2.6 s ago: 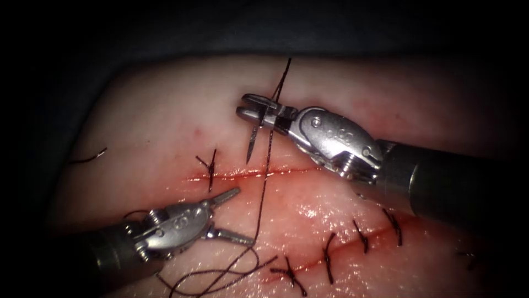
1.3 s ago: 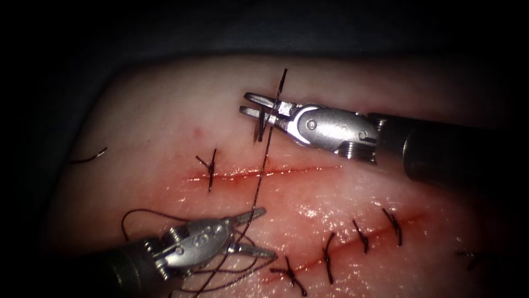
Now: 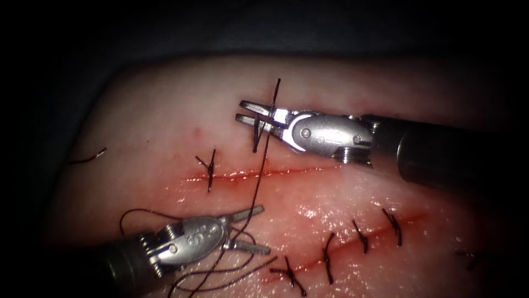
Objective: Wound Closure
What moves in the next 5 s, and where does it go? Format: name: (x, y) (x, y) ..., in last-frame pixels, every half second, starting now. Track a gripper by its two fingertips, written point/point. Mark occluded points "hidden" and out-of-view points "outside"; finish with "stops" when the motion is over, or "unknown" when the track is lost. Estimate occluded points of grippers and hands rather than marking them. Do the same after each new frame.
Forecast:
curved suture needle: (262, 123) (254, 146) (251, 177) (247, 190) (244, 192) (246, 191) (244, 189) (241, 190) (236, 184) (236, 180) (254, 175)
black suture thread: (223, 226) (219, 232) (214, 241) (212, 244) (210, 245) (210, 244) (209, 243) (207, 243) (205, 242) (205, 240) (222, 242)
left gripper: (263, 208)/(269, 252) (257, 209)/(265, 262) (251, 218)/(260, 269) (246, 223)/(254, 272) (245, 223)/(252, 272) (242, 223)/(250, 272) (240, 222)/(248, 272) (239, 222)/(246, 272) (237, 222)/(246, 273) (236, 223)/(243, 274) (223, 200)/(233, 252)
right gripper: (240, 103)/(236, 117) (232, 123)/(228, 137) (233, 146)/(229, 159) (231, 156)/(226, 169) (229, 160)/(225, 172) (232, 159)/(228, 171) (231, 157)/(227, 169) (228, 161)/(224, 172) (222, 159)/(218, 171) (223, 157)/(219, 170) (238, 157)/(234, 169)

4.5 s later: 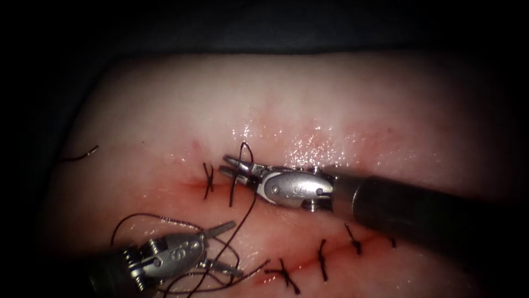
curved suture needle: (236, 180) (254, 175) (258, 171) (255, 186) (249, 184) (249, 178) (251, 174) (256, 172) (258, 172) stops
black suture thread: (205, 240) (222, 242) (226, 240) (225, 247) (220, 243) stops
left gripper: (236, 223)/(243, 274) (223, 200)/(233, 252) (229, 202)/(239, 254) (236, 201)/(247, 252) (236, 212)/(246, 262) (238, 210)/(248, 261) (225, 209)/(231, 267) (189, 208)/(187, 286) (211, 203)/(209, 255) (247, 197)/(247, 211) (256, 196)/(255, 202)
right gripper: (223, 157)/(219, 170) (238, 157)/(234, 169) (243, 152)/(239, 164) (252, 152)/(248, 189) (247, 154)/(246, 189) (238, 154)/(237, 175) (235, 153)/(233, 166) (238, 152)/(236, 163) stops

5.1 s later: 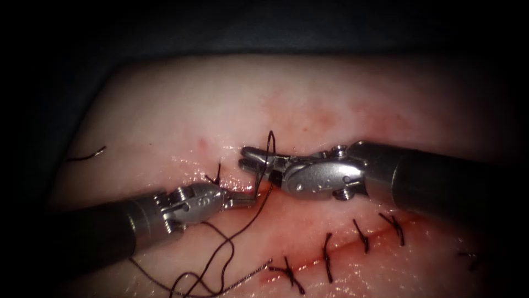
curved suture needle: (262, 170) (257, 155) (254, 144) (255, 142) (257, 151) (255, 163) (249, 174) (242, 188) (236, 208) (239, 197) (242, 184)
black suture thread: (219, 239) (222, 226) (225, 215) (228, 210) (228, 211) (227, 214) (223, 216) (219, 219) (218, 226) (219, 222) (218, 216)
left gripper: (256, 196)/(255, 202) (251, 217)/(250, 224) (249, 227)/(248, 234) (251, 225)/(250, 233) (250, 228)/(249, 235) (248, 228)/(248, 235) (247, 228)/(246, 236) (244, 230)/(243, 238) (242, 230)/(241, 238) stops
right gripper: (241, 151)/(239, 163) (238, 141)/(235, 155) (236, 130)/(233, 144) (238, 122)/(234, 133) (242, 125)/(238, 134) (241, 135)/(237, 143) (234, 146)/(230, 154) (227, 159)/(223, 166) (225, 182)/(221, 190) (226, 173)/(222, 181) (225, 161)/(223, 167)

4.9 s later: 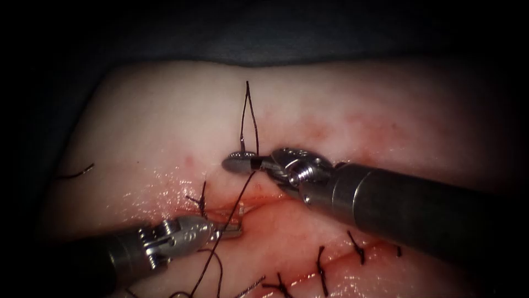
curved suture needle: (242, 183) (242, 187) (242, 194) (244, 190) (252, 179) (258, 182) (259, 180) (249, 186) (237, 215) (225, 212) (206, 174)
black suture thread: (218, 215) (217, 219) (217, 221) (216, 215) (219, 215) (222, 217) (222, 218) (219, 219) (216, 227) (204, 234) (196, 237)
left gripper: (241, 227)/(241, 234) (241, 228)/(240, 236) (240, 228)/(239, 235) (240, 223)/(240, 234) (256, 199)/(252, 222) (274, 199)/(268, 217) (269, 209)/(267, 219) (248, 217)/(246, 227) (223, 227)/(218, 237) (203, 223)/(199, 234) (180, 199)/(179, 210)
right gripper: (225, 158)/(222, 165) (226, 170)/(223, 176) (226, 174)/(224, 182) (234, 157)/(230, 171) (255, 141)/(253, 150) (260, 141)/(260, 149) (261, 144)/(260, 152) (264, 145)/(262, 153) (263, 150)/(262, 158) (264, 156)/(263, 166) (267, 161)/(266, 171)

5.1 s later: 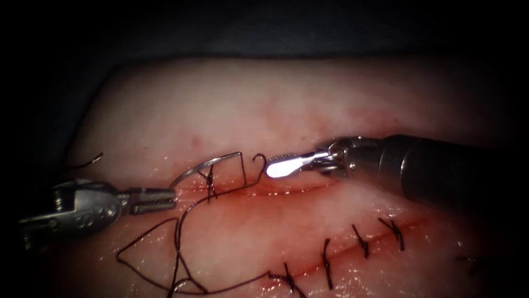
curved suture needle: (202, 166) (179, 130) (181, 129) (182, 128) (184, 127) (184, 127) (183, 127) (183, 127) (181, 128) (175, 134) (171, 139)
black suture thread: (194, 238) (193, 238) (195, 237) (198, 236) (201, 235) (206, 234) (214, 233) (234, 232) (251, 232) (261, 224) (286, 205)
left gripper: (175, 194)/(175, 204) (138, 115)/(141, 128) (138, 114)/(143, 127) (139, 114)/(144, 126) (139, 113)/(145, 125) (138, 113)/(145, 125) (138, 113)/(145, 125) (139, 113)/(145, 125) (138, 114)/(145, 125) (134, 121)/(140, 133) (131, 127)/(136, 138)
right gripper: (268, 161)/(267, 172) (267, 165)/(265, 175) (254, 172)/(250, 191) (242, 178)/(235, 206) (229, 189)/(221, 221) (219, 218)/(213, 236) (232, 224)/(225, 233) (337, 145)/(319, 163) (417, 89)/(387, 117) (368, 141)/(337, 169) (374, 120)/(354, 140)

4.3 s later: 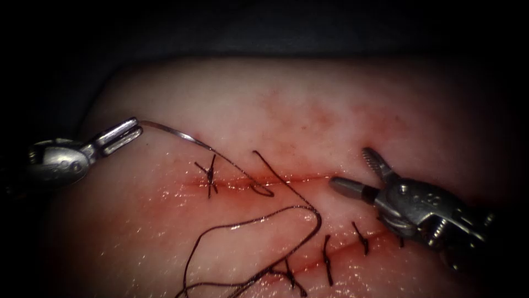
curved suture needle: (176, 132) (173, 137) (169, 142) (166, 147) (171, 145) (195, 187) (215, 206) (227, 206) (243, 203) (244, 204) (244, 208)
black suture thread: (251, 232) (276, 212) (301, 193) (326, 174) (331, 135) (335, 119) (337, 114) stops
left gripper: (136, 119)/(141, 131) (132, 124)/(138, 136) (128, 130)/(134, 141) (125, 135)/(131, 147) (130, 141)/(135, 153) (153, 186)/(157, 197) (167, 214)/(171, 224) (179, 212)/(182, 222) (194, 208)/(198, 218) (194, 209)/(198, 219) (194, 206)/(201, 230)
right gripper: (365, 149)/(331, 181) (372, 129)/(347, 151) (378, 108)/(364, 122) (384, 88)/(381, 92) (356, 27)/(353, 33) (371, 25)/(360, 55) (434, 89)/(418, 137) (418, 151)/(403, 197) (325, 201)/(307, 238) (279, 190)/(258, 222) (262, 176)/(244, 203)

